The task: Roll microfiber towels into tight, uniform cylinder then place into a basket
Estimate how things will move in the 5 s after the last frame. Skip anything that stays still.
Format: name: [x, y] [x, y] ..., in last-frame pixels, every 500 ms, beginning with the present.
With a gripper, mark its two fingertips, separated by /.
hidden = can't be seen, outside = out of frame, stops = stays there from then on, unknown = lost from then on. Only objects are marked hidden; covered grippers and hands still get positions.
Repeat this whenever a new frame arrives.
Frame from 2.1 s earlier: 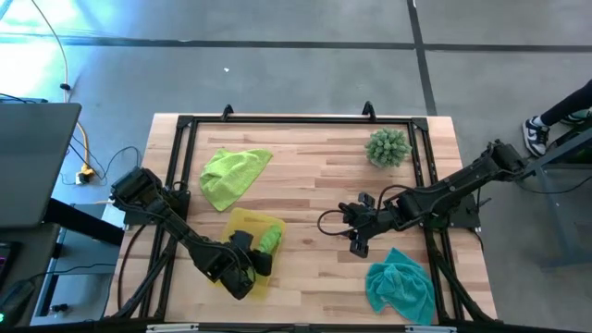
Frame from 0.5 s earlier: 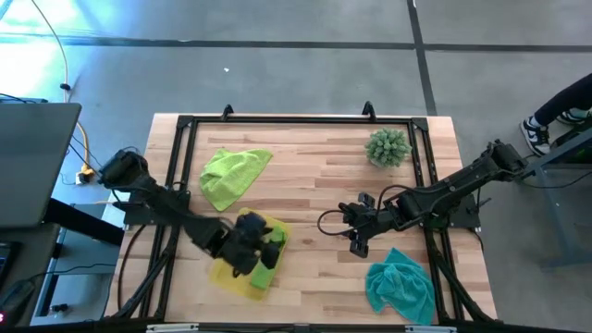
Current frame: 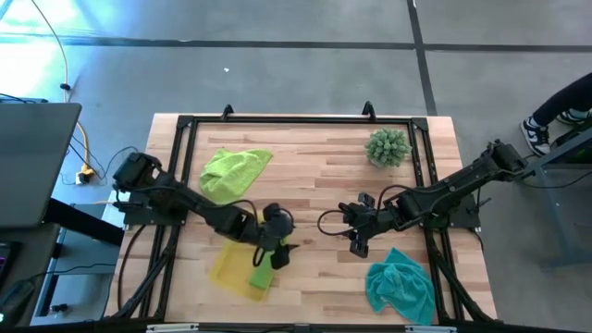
yellow plastic basket: [251, 253] [240, 256] [199, 258] [201, 255] stops
rolled green towel: [268, 258] [264, 258] [217, 256] [221, 252] stops
lime green microfiber towel: [231, 176] [231, 176] [231, 176] [231, 176] [231, 176] [233, 176] [246, 182] [284, 205] [308, 219] stops
robot's left gripper: [296, 228]/[299, 245] [277, 225]/[279, 242] [250, 230]/[253, 247] [258, 197]/[265, 213] [242, 164]/[255, 173] [234, 167]/[247, 174] [251, 174]/[263, 181] [295, 201]/[304, 211] [300, 227]/[297, 244] [276, 223]/[272, 239] [273, 225]/[270, 235]
robot's right gripper: [341, 234]/[344, 223] [341, 234]/[344, 223] [341, 234]/[343, 223] [340, 234]/[342, 223] [340, 234]/[342, 223] [339, 234]/[341, 224] [339, 234]/[341, 224] [339, 234]/[341, 224] [338, 235]/[340, 224] [336, 234]/[337, 223] [341, 256]/[339, 245]

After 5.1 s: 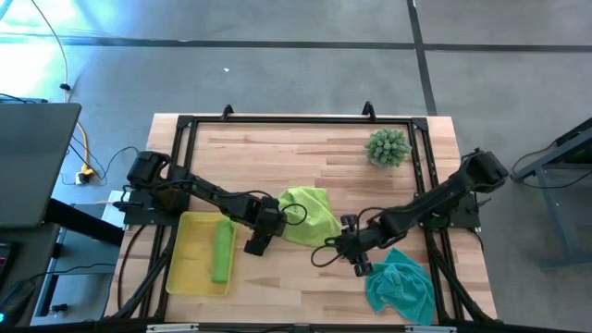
lime green microfiber towel: [309, 219] [309, 219] [309, 219] [304, 215] [299, 212] [297, 202] [297, 189] [300, 153] [298, 174] [293, 216] [292, 209]
robot's left gripper: [272, 226]/[270, 235] [271, 228]/[270, 234] [270, 229]/[269, 234] [268, 235]/[268, 236] [272, 221]/[272, 221] [263, 160]/[263, 160] [264, 156]/[264, 156] [258, 121]/[258, 121] [263, 197]/[263, 197] [261, 249]/[261, 249] [261, 217]/[261, 217]
robot's right gripper: [342, 258]/[340, 246] [344, 252]/[341, 242] [343, 249]/[342, 243] [342, 242]/[342, 242] [337, 216]/[337, 216] [347, 164]/[347, 163] [346, 158]/[346, 158] [348, 123]/[348, 123] [341, 197]/[341, 197] [331, 250]/[331, 250] [331, 213]/[331, 213]

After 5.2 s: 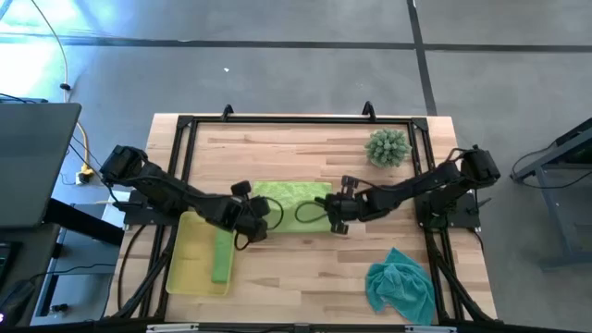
lime green microfiber towel: [291, 206] [293, 204] [294, 202] [294, 200] [295, 198] [295, 197] [295, 197] [295, 196] [300, 197] stops
robot's left gripper: [263, 206]/[263, 206] [263, 197]/[263, 197] [264, 193]/[264, 193] [263, 185]/[263, 185] [262, 177]/[262, 178] [265, 177]/[265, 177] [263, 175]/[263, 177] [260, 180]/[263, 188] [269, 212]/[271, 219] [280, 213]/[280, 220] [269, 207]/[269, 215]
robot's right gripper: [331, 202]/[331, 202] [326, 193]/[326, 193] [325, 188]/[325, 188] [327, 182]/[327, 182] [328, 178]/[328, 178] [326, 183]/[328, 179] [323, 199]/[326, 192] [321, 201]/[325, 194] [322, 175]/[325, 168] [320, 197]/[326, 191] [328, 199]/[334, 193]

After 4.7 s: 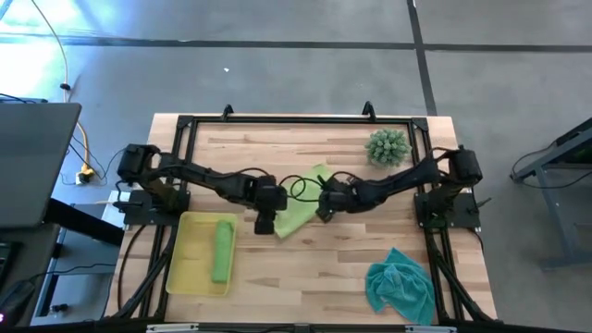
robot's left gripper: [277, 206]/[276, 214] [271, 215]/[272, 222] [293, 233]/[294, 240] [283, 229]/[280, 237] [277, 247]/[272, 255] [271, 232]/[265, 241] [289, 236]/[283, 245] [288, 230]/[282, 237] [288, 234]/[281, 239] [286, 239]/[284, 241] [287, 243]/[287, 243]
robot's right gripper: [325, 199]/[331, 193] [328, 190]/[334, 184] [326, 175]/[330, 167] [326, 219]/[326, 210] [335, 232]/[336, 222] [338, 237]/[340, 228] [328, 241]/[327, 232] [325, 248]/[322, 239] [322, 249]/[320, 240] [325, 249]/[323, 243] [324, 246]/[324, 246]

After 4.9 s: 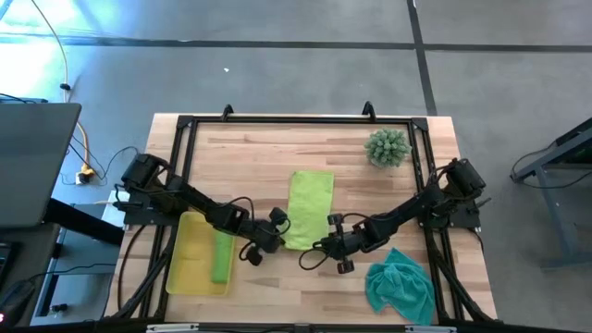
lime green microfiber towel: [309, 210] [308, 209] [304, 202] [304, 204] [303, 204] [303, 204] [305, 207] [303, 207] [302, 201] [301, 192] [300, 189]
robot's left gripper: [285, 242]/[285, 242] [286, 233]/[286, 233] [281, 231]/[281, 231] [280, 237]/[277, 244] [282, 235]/[277, 244] [282, 238]/[278, 248] [280, 239]/[279, 244] [280, 242]/[280, 242] [284, 232]/[284, 232] [281, 220]/[281, 221] [281, 216]/[281, 216]
robot's right gripper: [324, 246]/[324, 246] [324, 240]/[324, 240] [324, 232]/[324, 232] [328, 249]/[325, 240] [324, 247]/[321, 238] [321, 248]/[319, 238] [321, 244]/[321, 243] [321, 243]/[321, 243] [318, 237]/[318, 237] [321, 222]/[321, 221] [322, 224]/[324, 218]

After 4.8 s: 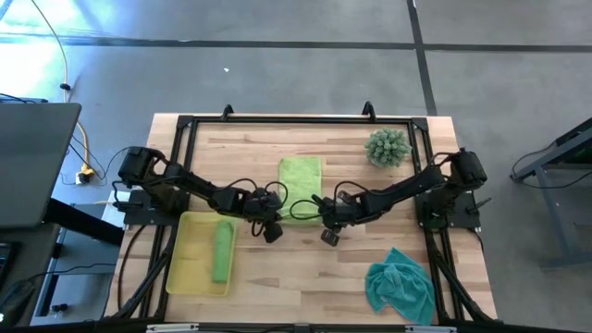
lime green microfiber towel: [300, 189] [300, 189] [301, 189] [302, 189] [302, 189] [300, 189] [299, 189] [298, 196] [295, 203] [292, 199] [291, 199]
robot's left gripper: [281, 217]/[282, 217] [281, 216]/[281, 216] [282, 216]/[282, 216] [285, 212]/[287, 218] [282, 221]/[282, 229] [287, 211]/[287, 219] [285, 215]/[285, 219] [284, 230]/[284, 230] [279, 234]/[279, 235] [279, 230]/[279, 230] [278, 228]/[278, 229]
robot's right gripper: [323, 222]/[324, 219] [314, 229]/[315, 224] [318, 219]/[319, 214] [320, 220]/[321, 215] [321, 220]/[322, 215] [322, 221]/[322, 216] [322, 220]/[322, 217] [322, 228]/[322, 228] [316, 225]/[316, 225] [314, 222]/[314, 221] [321, 235]/[318, 228]

